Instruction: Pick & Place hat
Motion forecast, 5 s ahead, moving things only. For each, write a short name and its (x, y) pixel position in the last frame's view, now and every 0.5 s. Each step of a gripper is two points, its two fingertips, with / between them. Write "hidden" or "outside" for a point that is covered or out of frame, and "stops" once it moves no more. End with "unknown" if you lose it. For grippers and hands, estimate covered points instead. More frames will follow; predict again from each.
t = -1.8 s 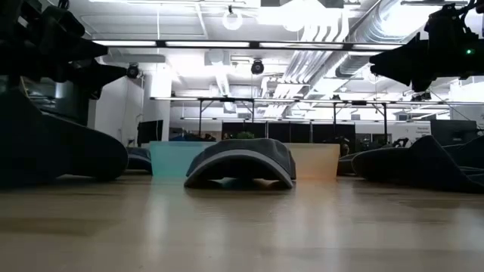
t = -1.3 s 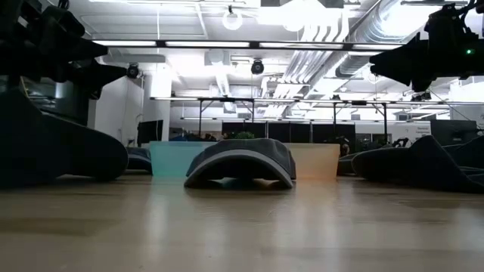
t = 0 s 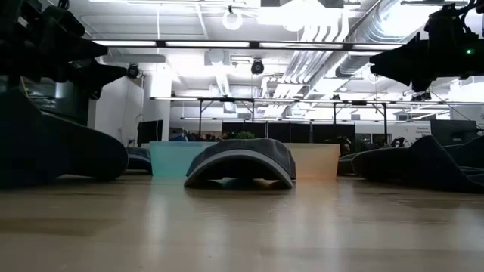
robot's right gripper: (370, 61)/(370, 68) (370, 61)/(370, 68) (370, 61)/(370, 68) (370, 61)/(370, 68) (370, 61)/(370, 67) (371, 53)/(369, 69) (373, 52)/(370, 67) (374, 79)/(378, 89) (370, 89)/(380, 95) (378, 104)/(389, 107) (386, 135)/(396, 133)

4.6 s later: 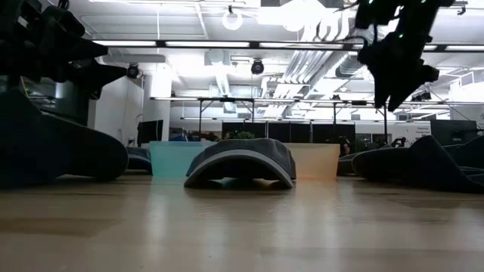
robot's right gripper: (379, 110)/(390, 112) (384, 137)/(393, 134) (374, 153)/(385, 144) (376, 168)/(385, 153) (378, 168)/(389, 153) (378, 176)/(392, 161) (376, 178)/(395, 169) (374, 179)/(398, 176) (375, 186)/(398, 184) (380, 185)/(395, 184) (384, 181)/(391, 181)

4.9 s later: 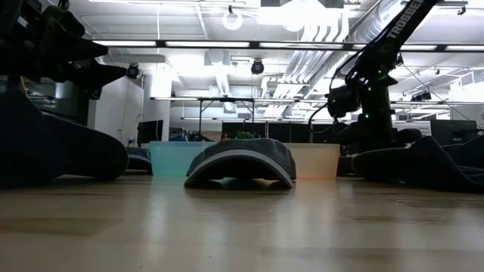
gray baseball cap: (371, 164) (370, 163) (369, 161) (368, 155) (366, 140) (364, 119) (356, 101) (341, 87) (319, 80) (295, 90) (284, 107)
robot's right gripper: (383, 183)/(392, 182) (387, 180)/(388, 180) (387, 172)/(387, 172) (387, 161)/(388, 161) (383, 139)/(383, 139) (376, 116)/(376, 116) (373, 95)/(373, 95) (360, 82)/(360, 83) (335, 76)/(335, 77) (317, 94)/(317, 94) (305, 97)/(305, 97)

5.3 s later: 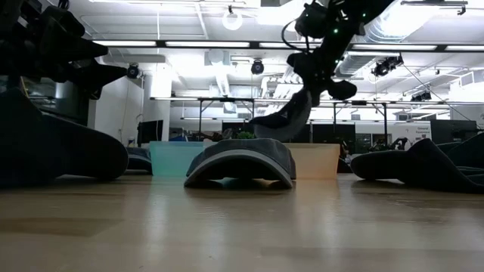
gray baseball cap: (283, 119) (270, 108) (271, 127) (277, 140) (283, 150) stops
robot's right gripper: (303, 104)/(303, 103) (291, 105)/(291, 105) (294, 120)/(293, 120) (301, 134)/(301, 134) (305, 136)/(302, 134) (311, 137)/(304, 131) (318, 132)/(310, 122) (327, 128)/(329, 124) (336, 128)/(336, 128) (334, 128)/(334, 128) (318, 142)/(318, 142)

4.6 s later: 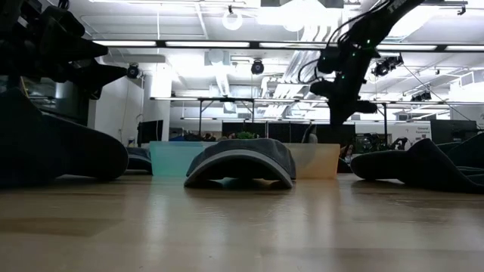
robot's right gripper: (332, 131)/(332, 131) (316, 145)/(316, 145) (306, 148)/(306, 148) (302, 139)/(302, 139) (297, 150)/(297, 150) (303, 150)/(303, 150) (306, 141)/(306, 141) (296, 108)/(296, 108) (316, 81)/(316, 81) (346, 92)/(346, 92) (378, 112)/(378, 113)

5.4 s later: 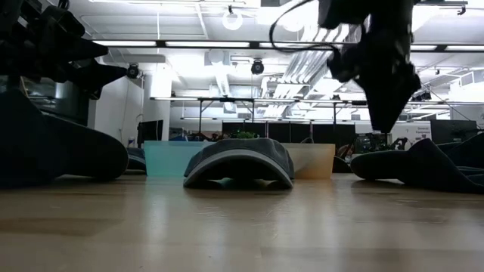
dark navy baseball cap: (427, 165) (427, 165) (427, 165) (427, 165) (429, 165) (429, 163) (430, 163) (430, 163) (427, 160) (423, 149) (417, 120)
robot's left gripper: (124, 72)/(104, 52) (124, 72)/(104, 52) (124, 72)/(104, 52) (124, 72)/(105, 52) (124, 72)/(104, 52) (124, 72)/(104, 52) (128, 76)/(115, 58) (129, 70)/(116, 47) (127, 70)/(114, 43) (127, 72)/(115, 44) (129, 77)/(122, 48)
robot's right gripper: (379, 131)/(386, 134) (365, 153)/(384, 150) (373, 171)/(391, 161) (382, 170)/(399, 160) (391, 168)/(398, 164) (396, 166)/(397, 165) (397, 166)/(398, 166) (399, 165)/(399, 165) (396, 156)/(396, 156) (403, 155)/(403, 154) (395, 119)/(395, 119)

